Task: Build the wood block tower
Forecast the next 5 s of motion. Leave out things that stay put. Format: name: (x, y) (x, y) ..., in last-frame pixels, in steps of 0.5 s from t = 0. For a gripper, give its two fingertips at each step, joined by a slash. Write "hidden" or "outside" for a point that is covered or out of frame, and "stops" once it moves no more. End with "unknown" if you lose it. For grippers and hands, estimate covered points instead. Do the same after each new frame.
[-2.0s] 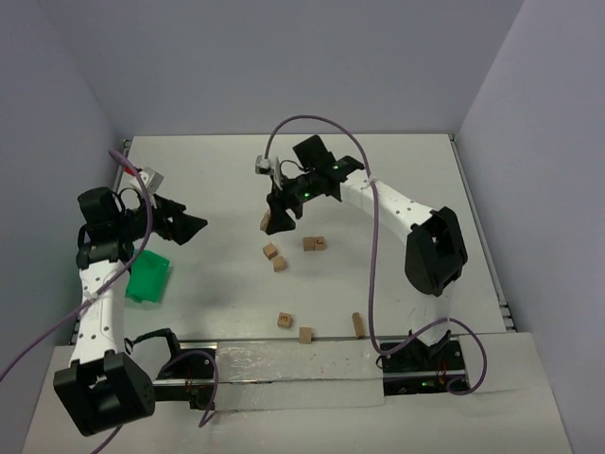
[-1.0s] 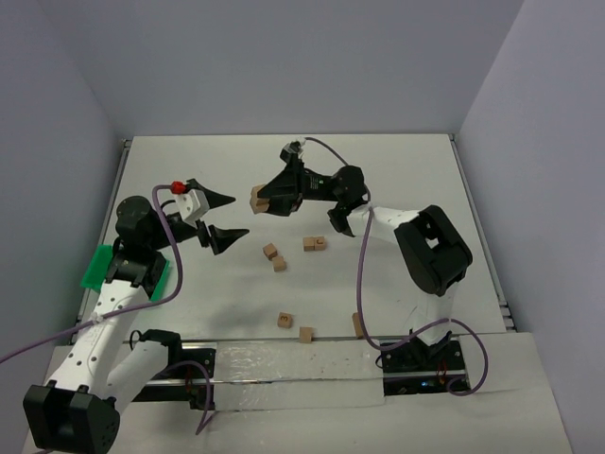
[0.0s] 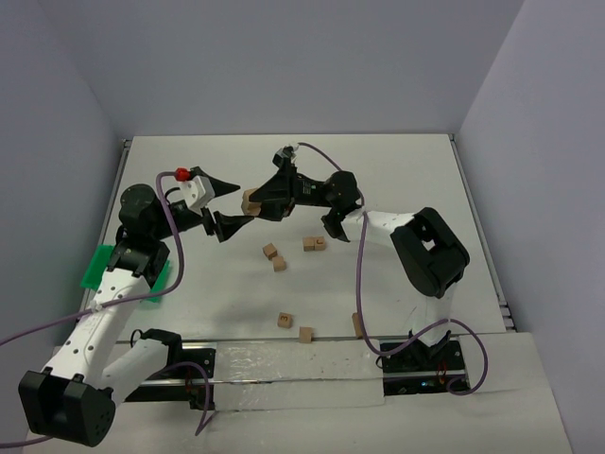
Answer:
wooden cube with letter E: (251, 208) (250, 207) (250, 205) (250, 204) (250, 204) (265, 200) (326, 184) (378, 221) (370, 229) (329, 231) (312, 232)
wooden cube: (251, 197) (250, 196) (250, 195) (250, 194) (250, 194) (265, 189) (327, 177) (389, 223) (382, 231) (341, 232) (323, 232)
robot's left gripper: (241, 187)/(254, 214) (248, 190)/(257, 211) (253, 194)/(259, 207) (253, 195)/(258, 206) (253, 195)/(258, 206) (247, 188)/(262, 219) (221, 188)/(243, 209) (213, 191)/(238, 206) (213, 196)/(238, 210) (209, 203)/(235, 214) (206, 203)/(231, 212)
robot's right gripper: (248, 198)/(244, 211) (247, 199)/(243, 212) (247, 197)/(242, 210) (247, 196)/(242, 209) (246, 197)/(242, 211) (253, 195)/(249, 208) (313, 181)/(326, 185) (375, 222)/(396, 227) (367, 230)/(389, 234) (322, 224)/(345, 225) (306, 236)/(328, 235)

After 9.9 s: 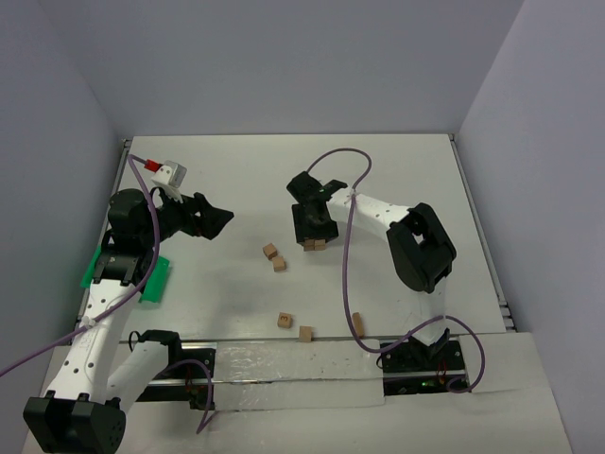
robot's left gripper: (208, 202)/(232, 212) (208, 203)/(232, 212) (208, 203)/(232, 212) (208, 203)/(232, 212) (209, 203)/(233, 213) (211, 205)/(234, 214) (245, 247)/(264, 261) (260, 245)/(273, 256) (267, 242)/(276, 250) stops
robot's right gripper: (304, 244)/(325, 241) (304, 244)/(325, 241) (301, 246)/(326, 242) (298, 246)/(328, 242) (295, 244)/(325, 239) (299, 233)/(331, 227) (327, 199)/(359, 199) (328, 198)/(360, 199) (326, 199)/(357, 200) stops

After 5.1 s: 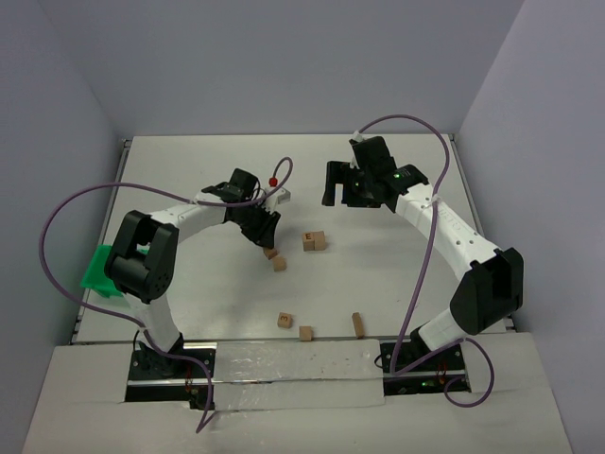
robot's left gripper: (268, 242)/(273, 247) (269, 247)/(272, 250) (275, 246)/(276, 248) (275, 246)/(277, 248) (257, 242)/(258, 243) (259, 258)/(261, 260) (261, 260)/(264, 263) (263, 259)/(267, 262) (265, 257)/(268, 260) (256, 251)/(266, 262) (253, 230)/(271, 250)

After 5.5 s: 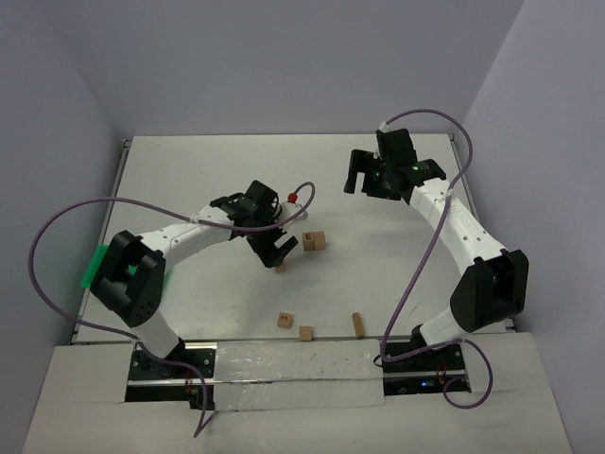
wooden cube: (280, 266) (280, 266) (280, 266) (280, 266) (280, 265) (283, 249) (292, 241) (301, 234) (306, 230) stops
robot's left gripper: (265, 241)/(279, 264) (272, 242)/(285, 265) (273, 247)/(284, 267) (274, 249)/(285, 269) (275, 252)/(283, 268) (273, 235)/(290, 245) (294, 217)/(315, 221) (300, 231)/(322, 231) (302, 228)/(324, 225) (299, 231)/(320, 227) (301, 235)/(321, 232)
robot's right gripper: (345, 189)/(376, 194) (345, 189)/(376, 194) (345, 189)/(376, 194) (344, 190)/(375, 195) (344, 190)/(375, 195) (345, 189)/(376, 194) (360, 182)/(391, 189) (380, 171)/(411, 181) stops

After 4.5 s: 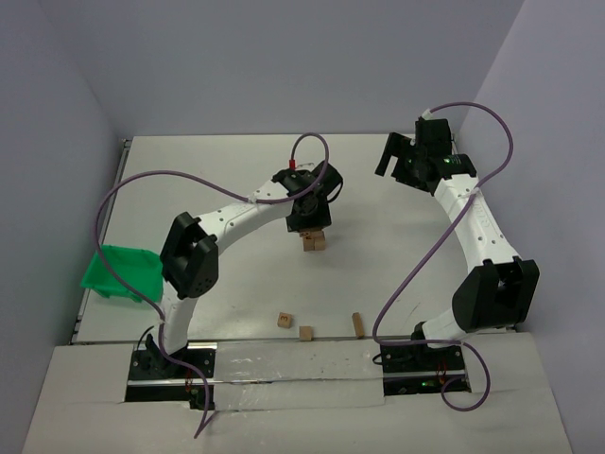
robot's left gripper: (299, 230)/(320, 227) (300, 235)/(321, 232) (303, 231)/(324, 228) (303, 232)/(323, 229) (303, 233)/(323, 229) (303, 233)/(324, 230) (303, 234)/(323, 231) (302, 234)/(323, 231) (301, 234)/(325, 231) (299, 234)/(328, 232) (301, 203)/(331, 207)

